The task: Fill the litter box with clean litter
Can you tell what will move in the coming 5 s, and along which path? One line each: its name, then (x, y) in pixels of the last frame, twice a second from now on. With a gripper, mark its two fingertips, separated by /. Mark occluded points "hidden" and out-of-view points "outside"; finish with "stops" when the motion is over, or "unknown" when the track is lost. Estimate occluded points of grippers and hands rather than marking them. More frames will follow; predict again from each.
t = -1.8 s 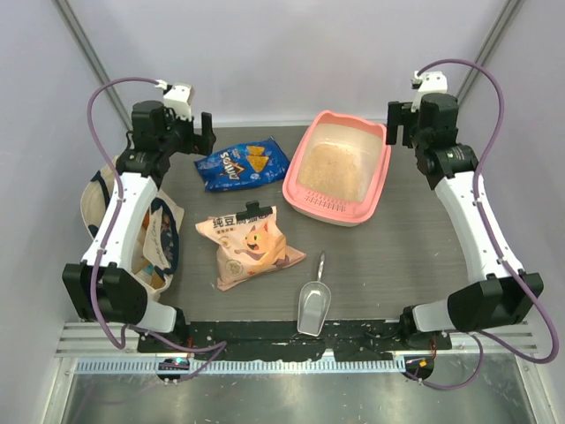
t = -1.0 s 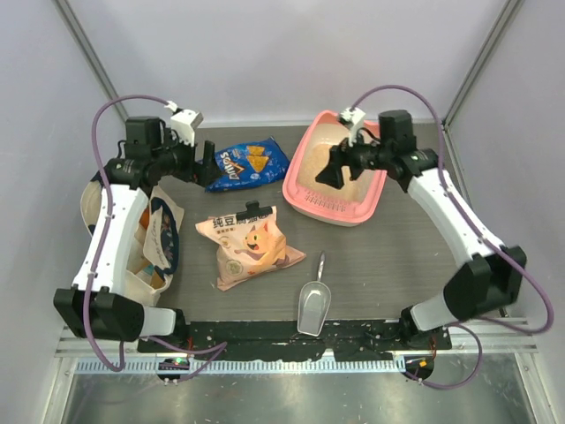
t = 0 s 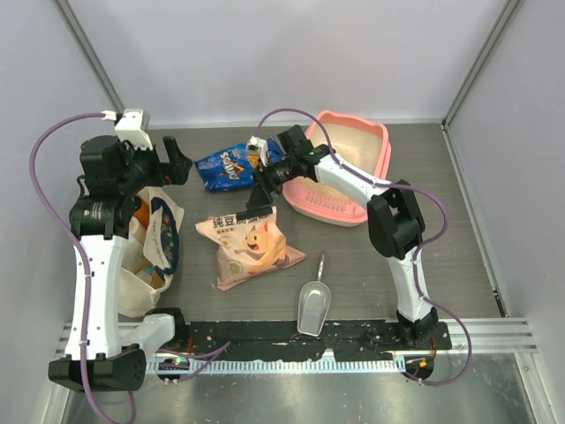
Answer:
black bag clip: (253, 212) (253, 197) (277, 197) (333, 244) (372, 276) stops
peach cat litter bag: (248, 246) (248, 246) (248, 246) (248, 246) (248, 246) (248, 246) (248, 246) (248, 246) (250, 227) (255, 226) (258, 231)
robot's left gripper: (157, 159)/(191, 160) (159, 159)/(191, 160) (180, 153)/(206, 154) (187, 152)/(210, 150) (190, 156)/(214, 154) (183, 167)/(209, 166) (175, 157)/(203, 157) (185, 156)/(210, 155) (205, 146)/(228, 154) (215, 178)/(230, 195) (230, 172)/(241, 188)
robot's right gripper: (247, 209)/(252, 199) (250, 203)/(250, 202) (293, 156)/(294, 155) (361, 263)/(362, 261) (352, 243)/(357, 221) (276, 200)/(289, 191) (256, 203)/(268, 202) (257, 211)/(261, 211) (264, 208)/(264, 208) (273, 211)/(273, 210) (272, 214)/(271, 214)

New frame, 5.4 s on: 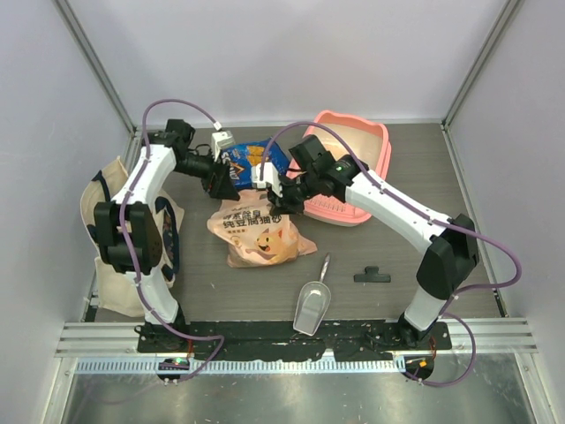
peach cat litter bag: (258, 231) (257, 229) (254, 225) (256, 230) (258, 234) (252, 210) (253, 209) (251, 211) (242, 215) (221, 212) (230, 213)
robot's left gripper: (235, 186)/(241, 198) (241, 205)/(242, 206) (230, 185)/(231, 186) (232, 192)/(244, 206) (245, 202)/(245, 202) (219, 157)/(219, 157) (209, 151)/(226, 169) (237, 166)/(240, 172) (228, 181)/(228, 182) (224, 196)/(225, 197) (226, 192)/(227, 192)
robot's right gripper: (271, 213)/(271, 213) (270, 213)/(270, 213) (270, 213)/(270, 212) (270, 213)/(270, 213) (270, 213)/(270, 212) (282, 197)/(290, 176) (277, 164)/(291, 153) (280, 166)/(298, 158) (282, 169)/(301, 163) (260, 167)/(279, 158) (252, 171)/(271, 163)

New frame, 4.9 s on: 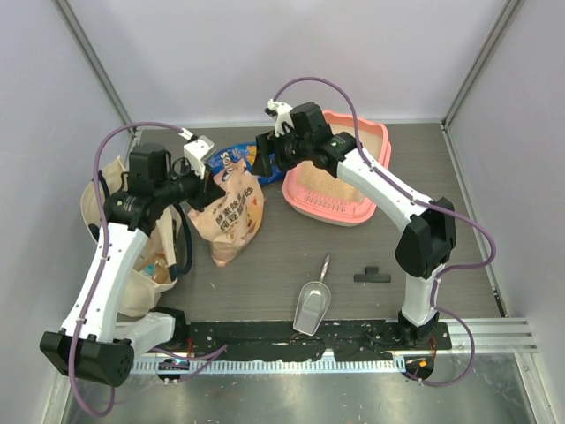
peach cat litter bag: (229, 211) (234, 220) (234, 220) (234, 220) (236, 219) (240, 218) (238, 220) (239, 218) (239, 211) stops
robot's right gripper: (252, 172)/(271, 164) (246, 175)/(261, 166) (250, 183)/(257, 177) (250, 184)/(253, 181) (270, 176)/(270, 176) (273, 176)/(285, 171) (254, 179)/(269, 168) (261, 183)/(261, 183) (272, 174)/(275, 173) (285, 164)/(300, 154) (338, 272)/(325, 249)

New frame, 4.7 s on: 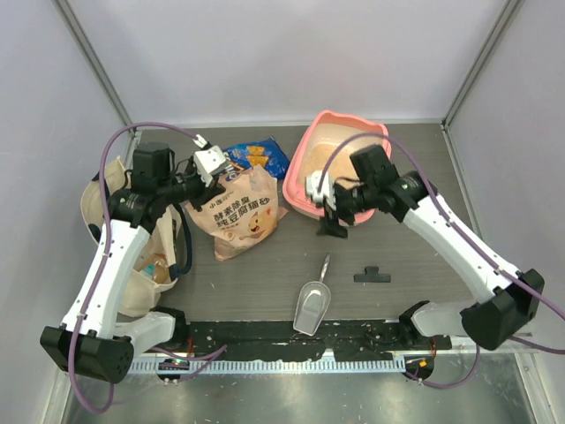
peach cat litter bag: (237, 211) (237, 211) (237, 210) (227, 202) (225, 201) (224, 201) stops
metal scoop: (313, 302) (313, 302) (313, 302) (310, 291) (291, 246) (271, 200) (264, 187) (267, 190) (271, 178) (277, 165) (286, 161)
robot's left gripper: (225, 187)/(226, 188) (224, 188)/(225, 189) (222, 184)/(226, 190) (219, 167)/(233, 183) (226, 164)/(240, 179) (236, 170)/(251, 183) (257, 168)/(264, 180) (264, 178)/(264, 179) (262, 170)/(262, 170) (272, 156)/(272, 156) (280, 150)/(280, 150)
robot's right gripper: (318, 232)/(317, 207) (339, 274)/(320, 255) (328, 275)/(317, 267) (332, 264)/(327, 260) (328, 239)/(324, 233) (312, 194)/(311, 187) (303, 185)/(302, 178) (305, 188)/(306, 172) (307, 142)/(327, 136) (303, 133)/(317, 138) (302, 130)/(309, 132)

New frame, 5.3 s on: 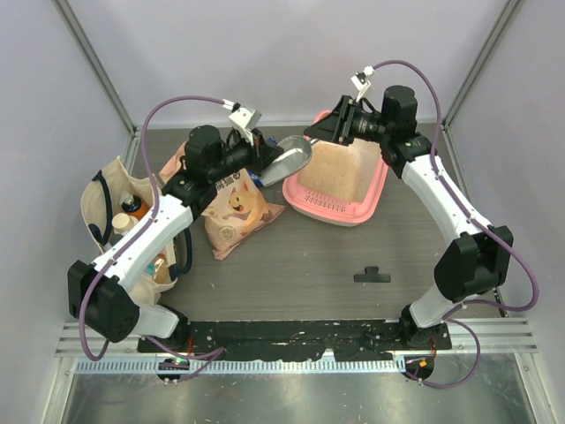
metal scoop: (289, 159) (290, 162) (292, 164) (296, 165) (296, 177) (293, 174) (294, 173) (302, 168) (315, 164) (321, 164) (312, 153)
robot's left gripper: (282, 148)/(282, 148) (283, 151)/(283, 151) (281, 151)/(286, 157) (292, 159)/(292, 159) (292, 170)/(292, 170) (289, 166)/(289, 166) (289, 164)/(290, 165) (287, 160)/(292, 166) (218, 106)/(242, 124) (186, 144)/(207, 158) (195, 159)/(195, 159)
robot's right gripper: (304, 133)/(309, 135) (305, 136)/(308, 137) (308, 139)/(311, 139) (311, 139)/(314, 139) (322, 143)/(326, 144) (323, 151)/(327, 152) (320, 152)/(324, 153) (319, 152)/(322, 152) (337, 149)/(342, 147) (336, 152)/(342, 150) (333, 142)/(338, 139)

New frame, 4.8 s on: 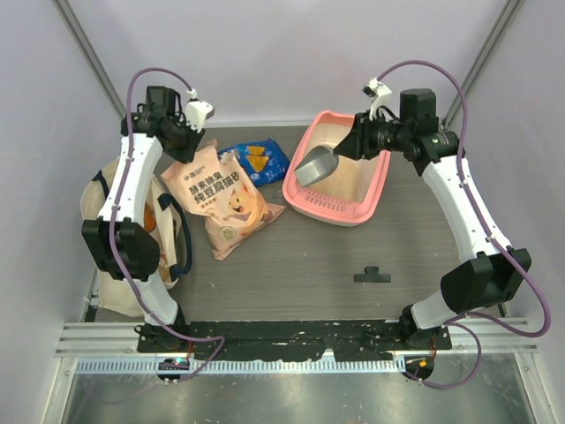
peach cat litter bag: (222, 198) (229, 202) (240, 205) (244, 208) (245, 211) (244, 212) (244, 211) (244, 208) (243, 207) (244, 213) (246, 214)
metal scoop: (320, 164) (299, 142) (275, 152) (266, 163) (262, 169) (265, 175) (271, 181) (273, 184) (273, 183) (274, 181) (276, 179)
robot's left gripper: (189, 156)/(194, 160) (211, 159)/(211, 159) (229, 166)/(229, 167) (234, 176)/(234, 176) (240, 188)/(240, 188) (233, 175)/(247, 189) (223, 175)/(239, 195) (219, 163)/(236, 189) (223, 153)/(233, 172) (232, 188)/(233, 189) (234, 196)/(234, 197)
robot's right gripper: (336, 150)/(341, 148) (311, 130)/(316, 126) (283, 135)/(288, 131) (271, 153)/(278, 148) (270, 158)/(276, 153) (269, 170)/(276, 164) (270, 172)/(276, 166) (271, 174)/(277, 169) (272, 174)/(278, 169) (276, 173)/(282, 167) (277, 170)/(284, 166)

